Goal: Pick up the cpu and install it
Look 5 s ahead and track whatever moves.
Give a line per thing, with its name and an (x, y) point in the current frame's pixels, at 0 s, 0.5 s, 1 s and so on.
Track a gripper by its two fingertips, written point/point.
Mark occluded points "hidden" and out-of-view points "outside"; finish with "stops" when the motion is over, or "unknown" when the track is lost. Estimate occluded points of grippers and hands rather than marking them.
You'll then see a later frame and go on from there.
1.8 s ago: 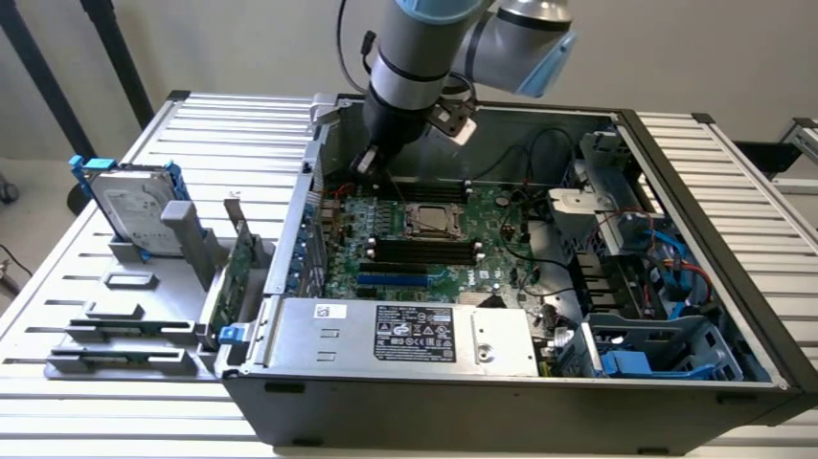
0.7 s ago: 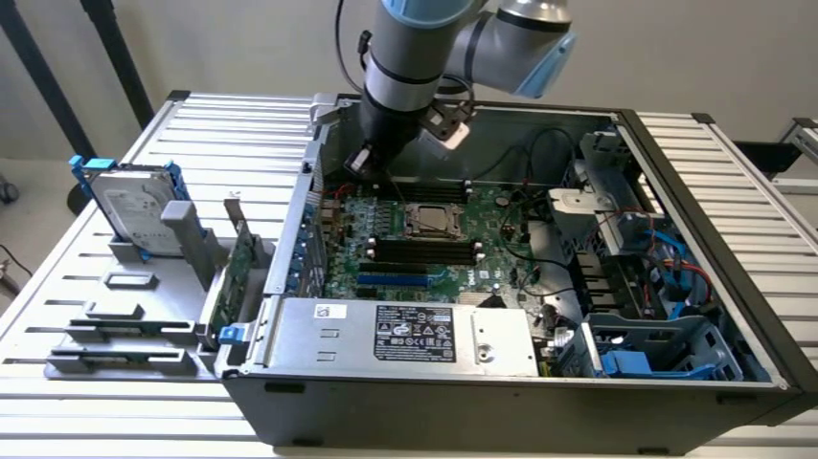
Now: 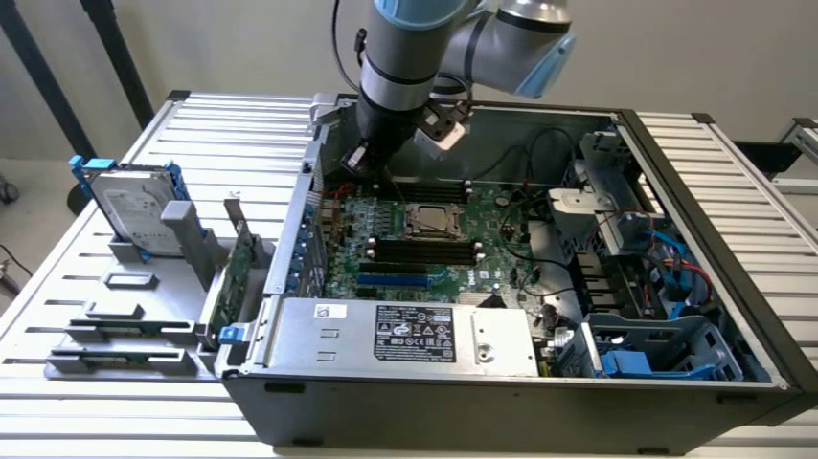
metal CPU socket lever: (396, 186) (396, 186) (396, 186) (396, 186) (399, 186) (404, 185) (409, 185) (419, 188) stops
gripper: (375, 177)/(375, 177) (376, 176)/(377, 175) (377, 174)/(378, 174) (379, 173)/(379, 173) (383, 172)/(383, 172) (390, 172)/(390, 171) (401, 171)/(401, 171) (411, 171)/(411, 171) (414, 172)/(415, 172) (416, 176)/(416, 175) (414, 180)/(415, 180)

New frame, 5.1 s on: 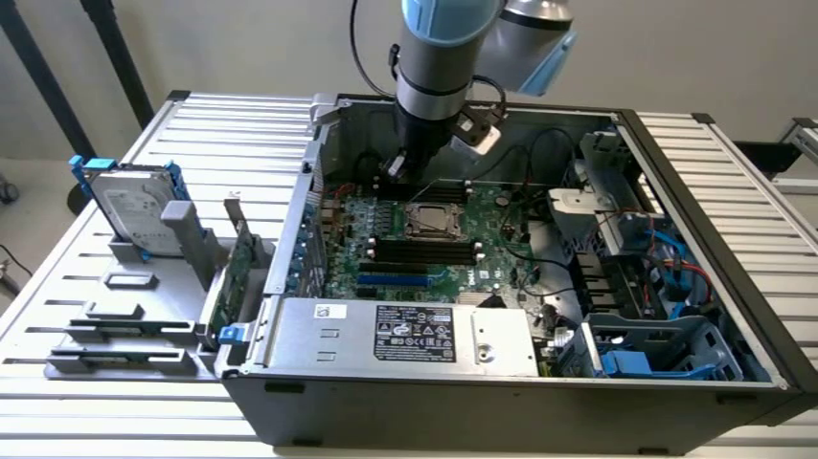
gripper: (414, 181)/(414, 181) (411, 186)/(411, 186) (411, 189)/(412, 189) (410, 192)/(411, 191) (410, 195)/(410, 194) stops

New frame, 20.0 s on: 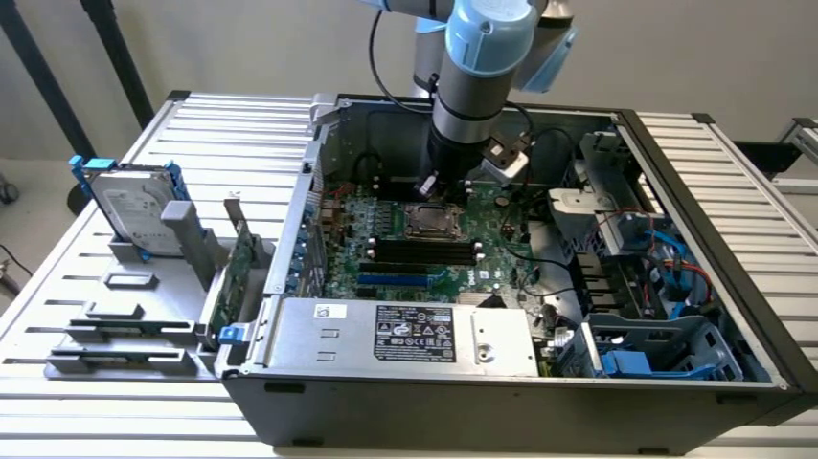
gripper: (442, 203)/(442, 203) (442, 199)/(442, 199) (443, 203)/(443, 202) (442, 208)/(442, 207) (441, 211)/(442, 211) (438, 213)/(439, 213) (434, 215)/(434, 214) (427, 216)/(427, 216) (419, 217)/(420, 216) (411, 218)/(411, 218) (407, 220)/(408, 219)

